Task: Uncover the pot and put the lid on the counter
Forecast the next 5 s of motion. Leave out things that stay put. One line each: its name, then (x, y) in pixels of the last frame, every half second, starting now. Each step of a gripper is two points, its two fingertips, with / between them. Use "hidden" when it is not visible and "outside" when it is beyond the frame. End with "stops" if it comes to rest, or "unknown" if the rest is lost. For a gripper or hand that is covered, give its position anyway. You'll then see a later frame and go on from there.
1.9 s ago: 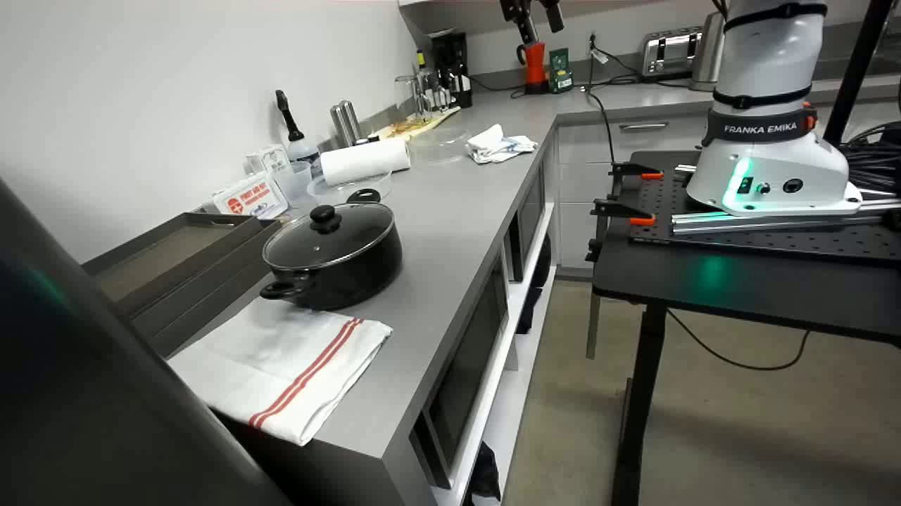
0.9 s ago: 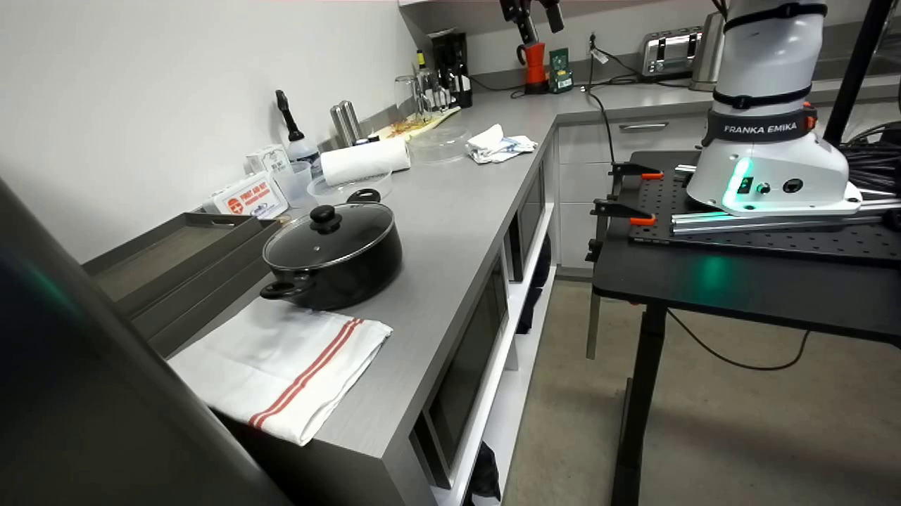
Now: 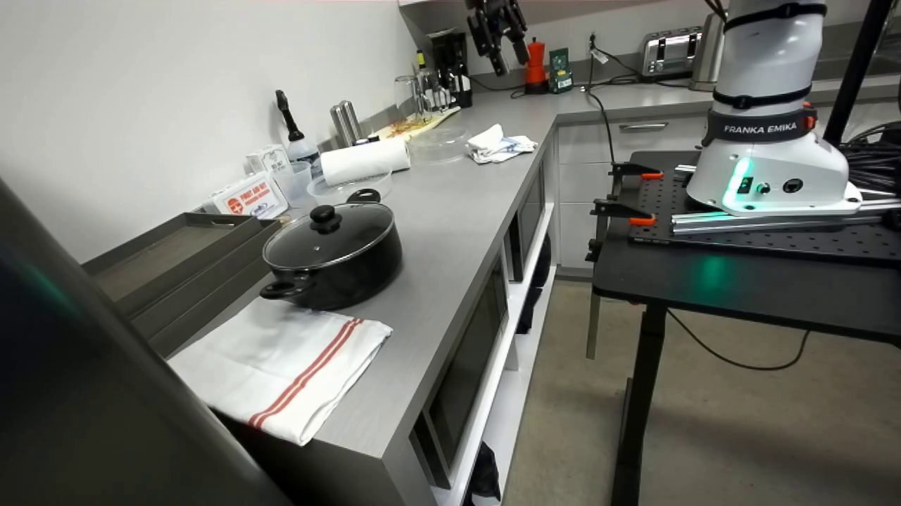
gripper: (524, 63)/(505, 78) (482, 91)/(470, 106) (443, 114)/(435, 132) (404, 137)/(395, 156) (373, 165)/(362, 184) (348, 186)/(337, 206) (331, 187)/(319, 207) (331, 196)/(319, 216) (327, 199)/(315, 219) (326, 201)/(314, 221) (326, 207)/(317, 222)

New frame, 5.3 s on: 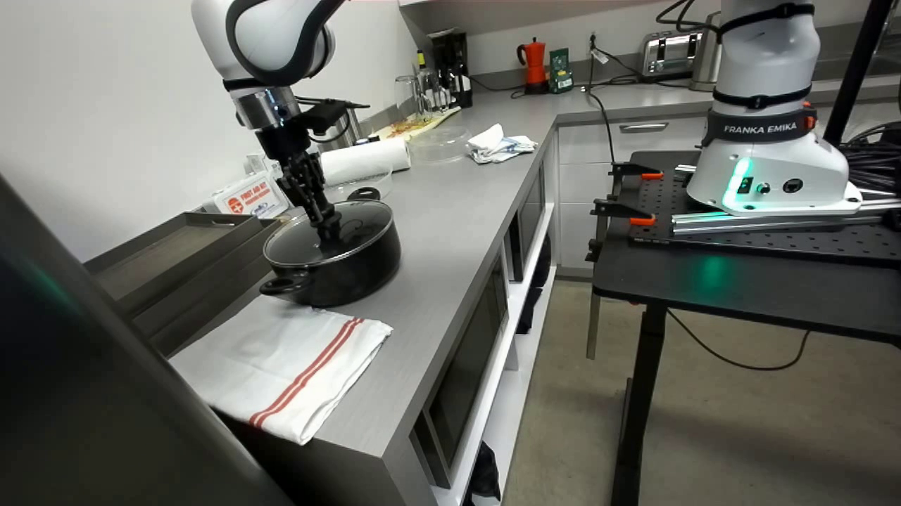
glass pot lid with black knob: (328, 232) (324, 228) (322, 209) (323, 183) (369, 153) (407, 140) (428, 147) (445, 159) (462, 171) (460, 177) (459, 184)
gripper: (325, 211)/(319, 222) (324, 209)/(317, 220) (307, 188)/(300, 199) (320, 161)/(312, 171) (366, 134)/(358, 143) (406, 122)/(398, 130) (434, 126)/(424, 132) (454, 140)/(445, 145) (461, 156)/(452, 162) (461, 168)/(452, 175) (459, 174)/(450, 181)

